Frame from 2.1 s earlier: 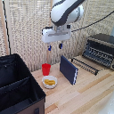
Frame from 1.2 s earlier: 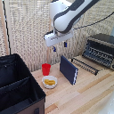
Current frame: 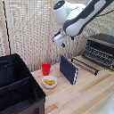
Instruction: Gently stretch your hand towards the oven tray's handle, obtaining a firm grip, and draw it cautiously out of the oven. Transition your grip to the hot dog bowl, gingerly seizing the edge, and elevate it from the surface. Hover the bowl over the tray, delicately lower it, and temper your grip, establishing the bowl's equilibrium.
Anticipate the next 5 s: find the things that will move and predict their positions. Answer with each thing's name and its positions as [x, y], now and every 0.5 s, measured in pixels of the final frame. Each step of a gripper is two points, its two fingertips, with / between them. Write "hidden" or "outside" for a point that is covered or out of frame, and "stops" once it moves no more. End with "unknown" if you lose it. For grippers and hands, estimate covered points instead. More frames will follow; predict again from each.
gripper: [72, 40]/[65, 46] [76, 39]/[69, 46] [79, 38]/[74, 46] [84, 36]/[79, 45] [90, 37]/[85, 45] [95, 38]/[90, 47] [97, 41]/[92, 49] [98, 46]/[93, 53] [100, 48]/[96, 56] [103, 49]/[99, 57] [103, 50]/[99, 57]

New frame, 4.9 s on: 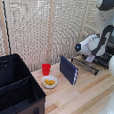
metal oven tray: [105, 50] [105, 50] [105, 50] [104, 51] [102, 52] [99, 53] stops
gripper: [103, 50]/[99, 57] [101, 50]/[99, 55] [101, 53]/[100, 53] [100, 53]/[100, 53] [95, 55]/[95, 55] [91, 57]/[90, 58] [91, 55]/[88, 60] [92, 46]/[88, 54] [92, 38]/[87, 46] [89, 33]/[83, 42] [86, 29]/[79, 38]

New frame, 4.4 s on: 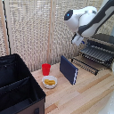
gripper: [90, 34]/[84, 42] [87, 29]/[80, 38] [85, 30]/[77, 38] [84, 35]/[76, 42] [83, 41]/[73, 46] [78, 45]/[68, 49] [69, 49]/[58, 53] [59, 57]/[48, 60] [59, 60]/[48, 63] [61, 63]/[51, 66] [60, 69]/[51, 72]

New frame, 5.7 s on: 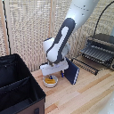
white bowl with hot dog: [50, 81] [50, 81] [50, 81] [49, 79] [46, 75] [44, 67] [42, 57] [44, 47] [53, 37] [62, 28] [71, 25]
dark blue notebook: [71, 71] [78, 74] stops
gripper: [63, 76]/[53, 79] [63, 77]/[53, 80] [61, 77]/[54, 79] [58, 78]/[56, 78] [54, 73]/[53, 73] [51, 66]/[51, 66] [49, 59]/[48, 59] [51, 46]/[50, 46] [62, 35]/[61, 35] [70, 30]/[69, 30] [78, 27]/[78, 27]

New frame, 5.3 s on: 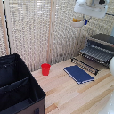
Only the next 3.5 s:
white bowl with hot dog: [78, 22] [84, 27] [90, 32] [95, 38] [97, 45] [98, 51] stops
gripper: [84, 24]/[84, 24] [92, 26]/[92, 26] [99, 32]/[98, 32] [103, 40]/[103, 40] [104, 47]/[104, 47] [107, 53]/[106, 53] [107, 53]/[106, 53] [109, 54]/[104, 52]

